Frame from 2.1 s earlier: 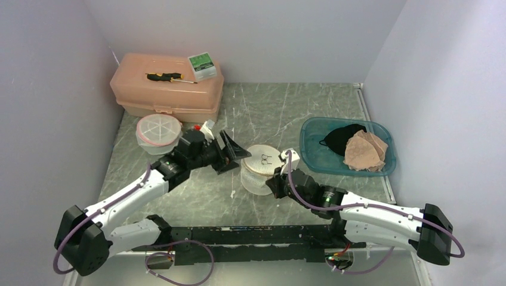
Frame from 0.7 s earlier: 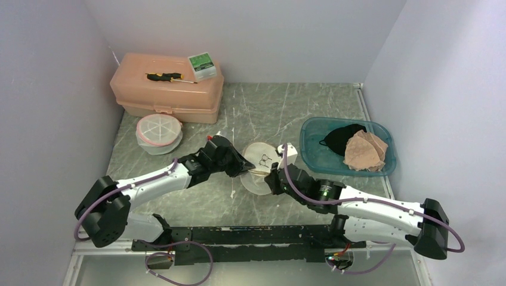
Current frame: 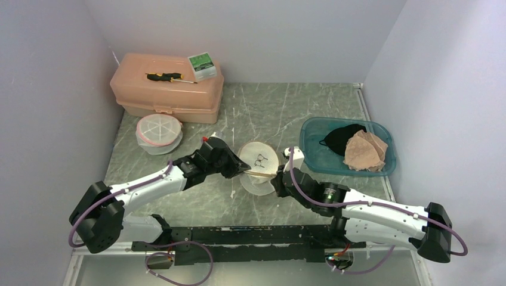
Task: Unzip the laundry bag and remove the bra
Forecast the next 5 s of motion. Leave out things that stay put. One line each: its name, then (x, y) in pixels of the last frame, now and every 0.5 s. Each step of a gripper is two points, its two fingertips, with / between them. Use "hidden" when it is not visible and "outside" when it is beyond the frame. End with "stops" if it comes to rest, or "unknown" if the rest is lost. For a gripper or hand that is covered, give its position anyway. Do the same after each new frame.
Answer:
robot's left gripper: (249, 167)/(249, 167) (240, 173)/(250, 166) (229, 151)/(245, 149) (233, 150)/(245, 147) (231, 164)/(241, 160) (228, 161)/(239, 156) (227, 162)/(238, 157) (234, 153)/(245, 147) (235, 153)/(245, 147) (238, 153)/(248, 148) (244, 149)/(258, 148)
robot's right gripper: (273, 180)/(273, 180) (271, 181)/(286, 176) (275, 176)/(289, 172) (266, 175)/(281, 170) (243, 168)/(257, 159) (246, 173)/(252, 168) (255, 168)/(256, 168) (261, 169)/(263, 168) (261, 168)/(261, 168) (272, 169)/(273, 168) (274, 168)/(274, 168)

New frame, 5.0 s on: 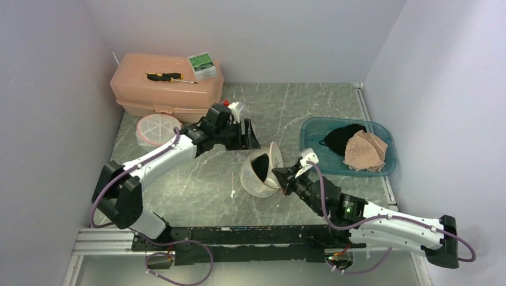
black bra: (260, 168) (259, 168) (255, 166) (251, 165) stops
robot's left gripper: (246, 147)/(260, 146) (247, 159)/(249, 159) (242, 154)/(242, 154) (237, 157)/(237, 157) (237, 159)/(237, 159) (238, 160)/(238, 160) (236, 158)/(236, 158) (234, 139)/(234, 139) (227, 162)/(227, 162) (225, 165)/(226, 165) (232, 161)/(233, 161)
robot's right gripper: (273, 168)/(273, 168) (278, 170)/(279, 170) (276, 176)/(291, 172) (286, 171)/(305, 175) (295, 148)/(313, 158) (288, 151)/(300, 158) (288, 138)/(289, 138) (271, 128)/(271, 128) (279, 160)/(279, 160) (292, 163)/(303, 162) (272, 162)/(286, 157)

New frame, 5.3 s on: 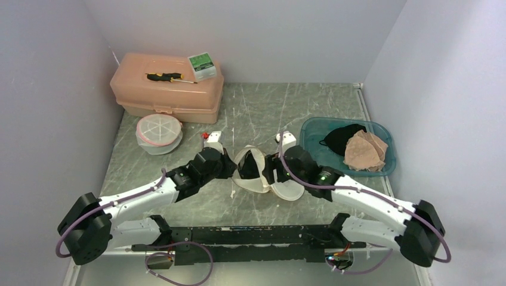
white mesh laundry bag with round lid: (265, 174) (263, 172) (256, 169) (255, 172) (259, 177) (258, 178) (257, 179) (257, 179) (256, 179) (253, 183) (253, 192)
black bra: (248, 166) (248, 167) (245, 165) (243, 167) (243, 172) (242, 174) (242, 174) (242, 174) hidden (244, 178) (244, 182)
robot's left gripper: (236, 165)/(236, 165) (234, 169)/(234, 169) (227, 163)/(227, 163) (224, 175)/(224, 175) (224, 176)/(224, 176) (221, 178)/(221, 178) (218, 179)/(218, 179) (216, 182)/(216, 182) (216, 182)/(216, 182) (216, 181)/(216, 181) (218, 177)/(218, 177)
robot's right gripper: (263, 172)/(278, 166) (269, 167)/(269, 167) (272, 142)/(272, 142) (275, 159)/(276, 159) (264, 170)/(275, 164) (235, 180)/(249, 171) (224, 179)/(239, 169) (223, 181)/(238, 171) (232, 176)/(233, 175) (238, 176)/(239, 176) (242, 187)/(242, 186)

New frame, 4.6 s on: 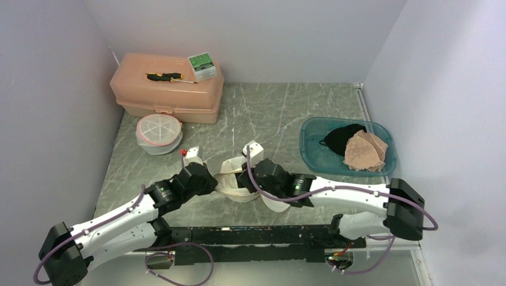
white mesh laundry bag with round lid: (252, 184) (254, 195) (255, 196) (257, 186) (259, 182) (259, 185) stops
black bra: (244, 178) (244, 184) (249, 179) (254, 167) (256, 163) (256, 166) (255, 169) (252, 176) (249, 181) (249, 183) (247, 185)
white bra with black straps: (236, 179) (240, 185) (242, 180) (245, 168) (246, 164) (246, 167) (246, 170) (243, 177) (239, 181) stops
robot's left gripper: (216, 181)/(216, 181) (220, 172)/(220, 172) (224, 172)/(224, 172) (228, 165)/(228, 165) (229, 161)/(229, 161) (224, 167)/(226, 167) (223, 168)/(224, 168) (223, 169)/(224, 169) (222, 169)/(223, 169) (221, 171)/(222, 171) (218, 175)/(219, 175)
robot's right gripper: (240, 177)/(240, 177) (240, 190)/(240, 189) (246, 183)/(247, 183) (254, 171)/(254, 170) (256, 162)/(257, 161) (257, 166)/(257, 165) (260, 154)/(260, 153) (241, 179)/(241, 179) (232, 184)/(244, 172) (263, 164)/(276, 159) (262, 171)/(272, 172)

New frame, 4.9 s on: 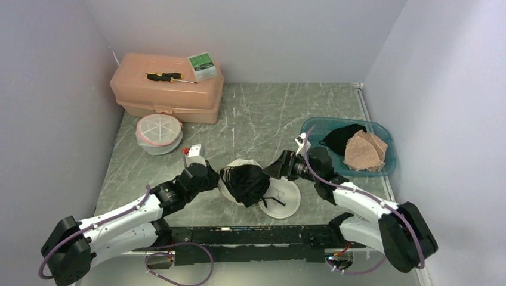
black bra: (247, 185) (246, 185) (245, 185) (244, 185) (244, 185) (253, 176) (280, 157) (317, 136) (353, 115) (350, 117) (343, 123)
robot's right gripper: (263, 170)/(274, 171) (258, 175)/(266, 177) (256, 179)/(260, 180) (255, 174)/(259, 174) (252, 181)/(254, 181) (260, 164)/(261, 164) (289, 141)/(290, 141) (354, 119)/(355, 120) (366, 120)/(367, 120) (353, 121)/(354, 122) (353, 127)/(354, 128)

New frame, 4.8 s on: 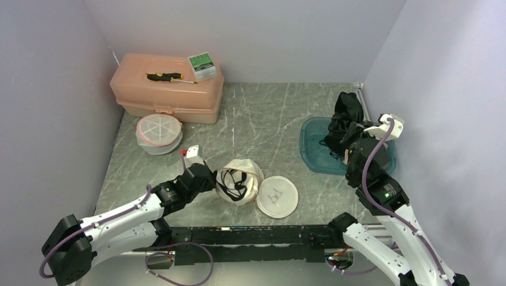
black bra: (346, 119) (336, 132) (325, 140) (325, 143) (325, 147) stops
robot's right gripper: (354, 123)/(355, 123) (346, 134)/(347, 134) (332, 144)/(333, 145) (330, 149)/(330, 150) (328, 148)/(334, 156) (324, 132)/(332, 140) (327, 148)/(331, 153) (320, 145)/(327, 153) (290, 130)/(300, 133) (243, 190)/(253, 186) (229, 198)/(240, 189)

